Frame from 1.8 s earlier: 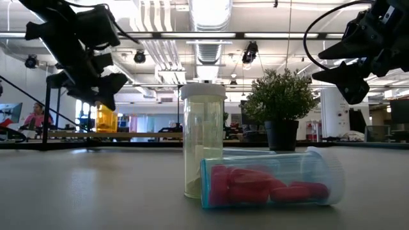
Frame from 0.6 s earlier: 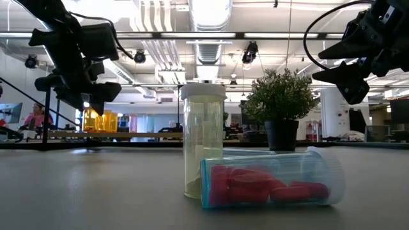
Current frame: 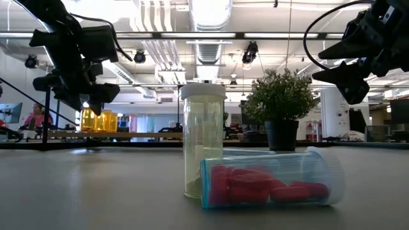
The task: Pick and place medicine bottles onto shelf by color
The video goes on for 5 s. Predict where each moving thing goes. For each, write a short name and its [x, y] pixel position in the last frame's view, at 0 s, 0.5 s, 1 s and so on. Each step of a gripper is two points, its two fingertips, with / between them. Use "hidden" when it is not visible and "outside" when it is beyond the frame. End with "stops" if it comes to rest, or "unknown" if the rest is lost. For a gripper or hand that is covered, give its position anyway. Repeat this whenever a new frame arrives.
pink pill bottle: hidden hidden hidden hidden hidden hidden hidden hidden [188, 142] [188, 139] [181, 122]
robot's left gripper: [83, 111]/[97, 114] [82, 111]/[99, 113] [96, 93]/[111, 94] [131, 77]/[143, 75] [175, 85]/[182, 78] [187, 105]/[194, 100] [184, 120]/[192, 120] [182, 134]/[191, 135] [185, 135]/[189, 135] [187, 132]/[191, 132] [187, 115]/[191, 115]

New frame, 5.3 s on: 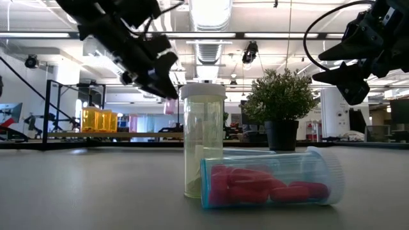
pink pill bottle: [171, 103] [135, 107] [132, 116] [130, 121] stops
robot's left gripper: [170, 98]/[175, 97] [136, 102]/[143, 102] [131, 111]/[138, 112] [128, 117]/[135, 117] [126, 118]/[133, 118] [125, 118]/[133, 119] [127, 113]/[138, 114] [145, 90]/[155, 90] [180, 74]/[187, 69] [198, 85]/[207, 78] [202, 106]/[217, 98]

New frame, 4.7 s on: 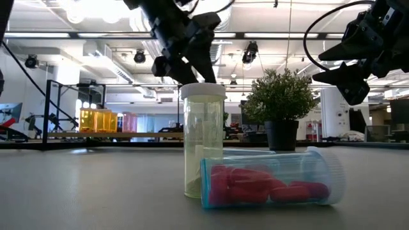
robot's left gripper: [200, 92]/[211, 84] [199, 118]/[214, 112] [199, 127]/[212, 124] [207, 125]/[214, 123] [204, 127]/[210, 125] [201, 129]/[208, 127] [204, 128]/[211, 126] [205, 127]/[210, 126] [189, 105]/[193, 104] [177, 103]/[181, 102] [175, 109]/[179, 108]

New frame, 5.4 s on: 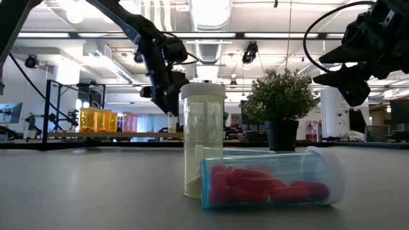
robot's left gripper: [170, 115]/[174, 115] [167, 116]/[171, 115] [166, 116]/[172, 115] [169, 113]/[176, 112] [176, 78]/[181, 75] [172, 64]/[180, 58] [159, 71]/[173, 59] [202, 69]/[222, 51] [215, 58]/[246, 28] [196, 36]/outside outside

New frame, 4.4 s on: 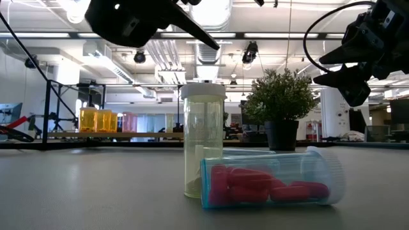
pale yellow pill bottle: hidden hidden hidden hidden hidden hidden hidden [99, 107] [141, 112] [158, 111] [163, 116]
robot's left gripper: [214, 41]/[251, 2] outside outside outside outside outside outside [53, 101]/[66, 98] [137, 104]/[143, 103] [155, 105]/[156, 105] [164, 110]/[164, 110]

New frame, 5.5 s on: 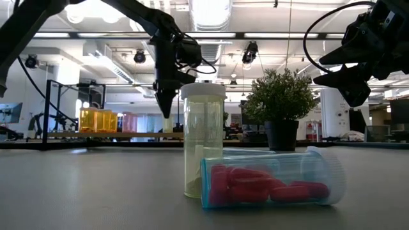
robot's left gripper: [164, 116]/[165, 117] [167, 117]/[168, 118] [167, 118]/[168, 119] [167, 109]/[170, 110] [167, 76]/[171, 75] [181, 36]/[186, 31] outside outside outside stops
robot's right gripper: [318, 68]/[312, 85] [318, 68]/[312, 85] [318, 68]/[312, 85] [318, 68]/[312, 85] [318, 67]/[312, 85] [326, 64]/[318, 85] [312, 59]/[309, 79] [305, 48]/[305, 67] [307, 33]/[304, 54] outside/[286, 15] outside/[285, 20]

